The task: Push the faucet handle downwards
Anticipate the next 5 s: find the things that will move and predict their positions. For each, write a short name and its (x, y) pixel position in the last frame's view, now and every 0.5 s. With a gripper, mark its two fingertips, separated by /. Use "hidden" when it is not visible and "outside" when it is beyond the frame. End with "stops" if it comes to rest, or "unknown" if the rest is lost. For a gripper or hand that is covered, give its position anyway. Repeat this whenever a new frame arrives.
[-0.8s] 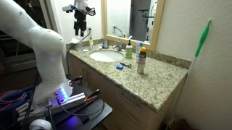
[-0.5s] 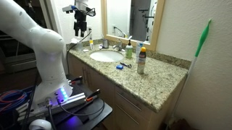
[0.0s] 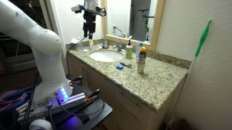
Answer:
gripper: (91, 39)/(86, 37) (91, 37)/(86, 34) (98, 32)/(91, 31) (101, 34)/(94, 32) (108, 30)/(102, 28) (111, 33)/(105, 31) (115, 39)/(110, 37) (116, 36)/(111, 34) (117, 33)/(113, 31) (118, 35)/(114, 33) (121, 37)/(117, 35)

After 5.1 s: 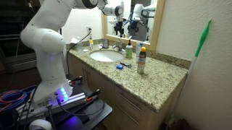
gripper: (121, 37)/(117, 35) (120, 41)/(116, 39) (119, 41)/(117, 40) (117, 41)/(116, 41) (118, 42)/(117, 41) (120, 39)/(117, 37) (121, 41)/(116, 39) (120, 40)/(117, 39) (119, 40)/(117, 39) (116, 43)/(115, 43) (116, 43)/(114, 42)

